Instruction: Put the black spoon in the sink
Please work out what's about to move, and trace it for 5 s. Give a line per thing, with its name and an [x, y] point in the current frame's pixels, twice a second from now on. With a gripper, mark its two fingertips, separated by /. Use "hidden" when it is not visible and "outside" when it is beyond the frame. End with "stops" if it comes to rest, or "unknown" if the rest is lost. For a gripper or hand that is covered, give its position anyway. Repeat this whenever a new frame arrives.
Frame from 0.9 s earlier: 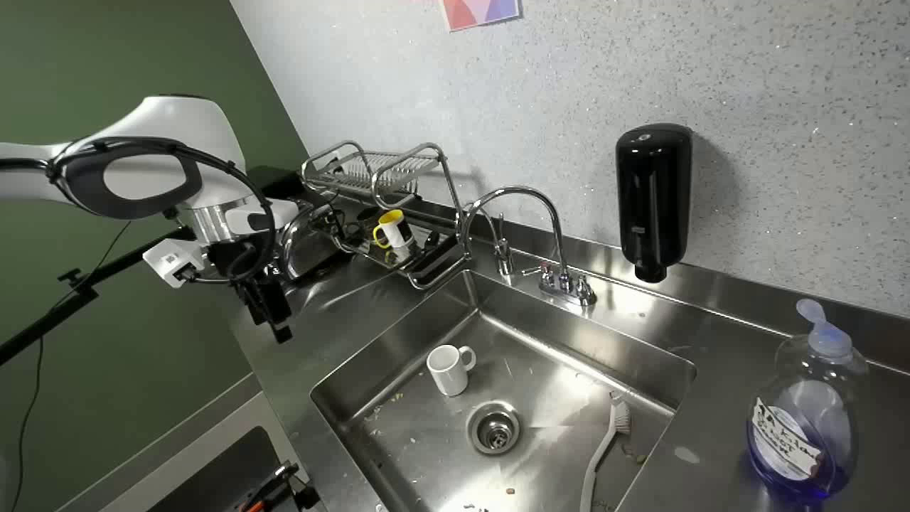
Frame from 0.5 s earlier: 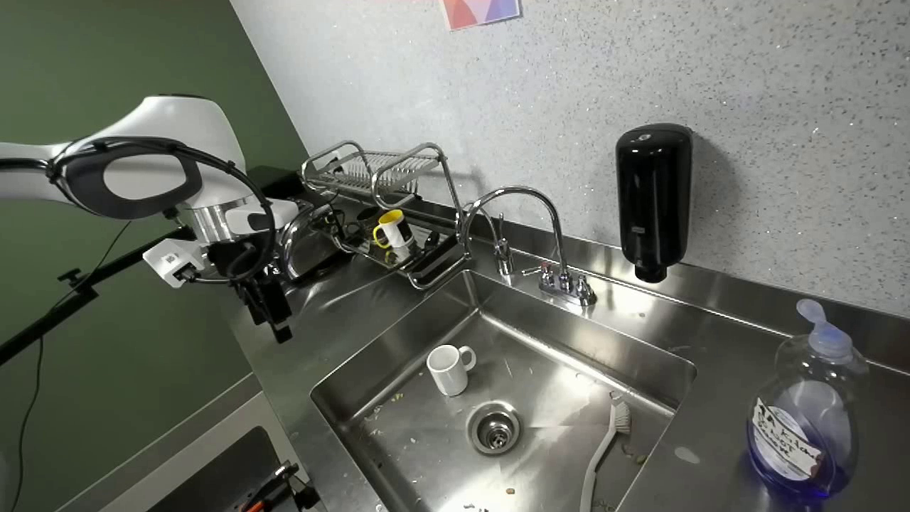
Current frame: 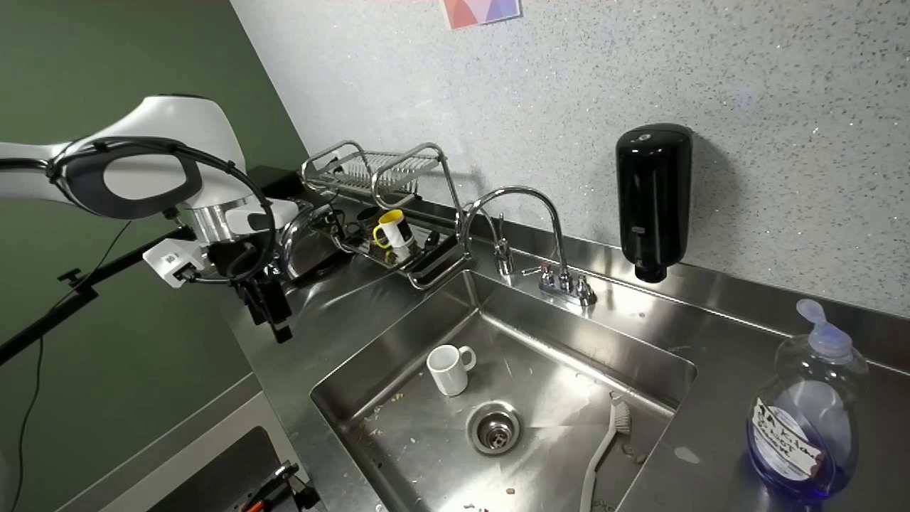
gripper: [287, 337]/[265, 321] [299, 325]/[275, 310] [350, 271]/[324, 264] [371, 268]/[348, 261] [372, 265]/[349, 258] [372, 261]/[352, 252] [380, 266]/[363, 256] [381, 267]/[365, 257] [387, 272]/[372, 261] [392, 272]/[378, 261] [395, 271]/[383, 261]

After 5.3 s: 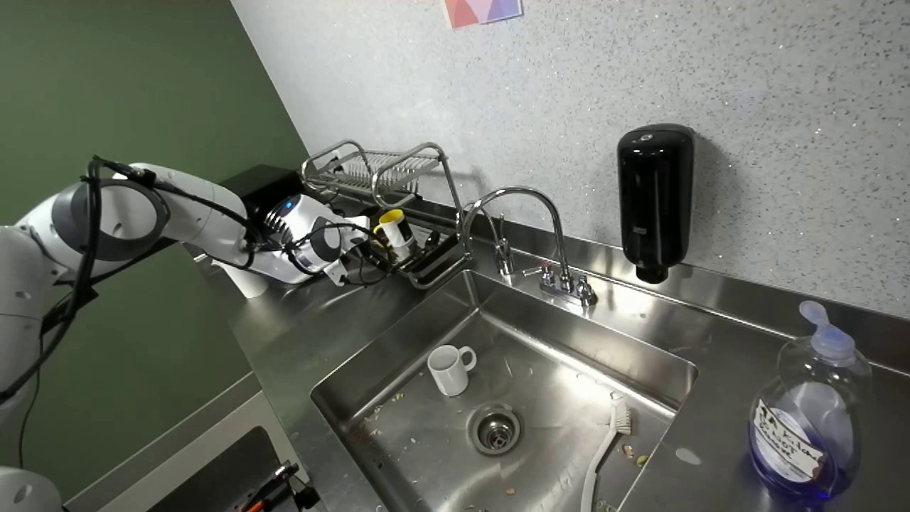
black spoon: [421, 250] [418, 249] [409, 250] [402, 257] [404, 292] [427, 330] [449, 368] [472, 407] [486, 447] [501, 452] [510, 450]
gripper: [395, 270]/[386, 262] [394, 266]/[390, 263] [388, 267]/[385, 264] [377, 273]/[376, 270] [375, 305]/[375, 299] [375, 313]/[376, 307] [416, 341]/[419, 333] [432, 396]/[436, 388] [447, 428]/[452, 421] [466, 435]/[471, 428] [470, 439]/[479, 424]

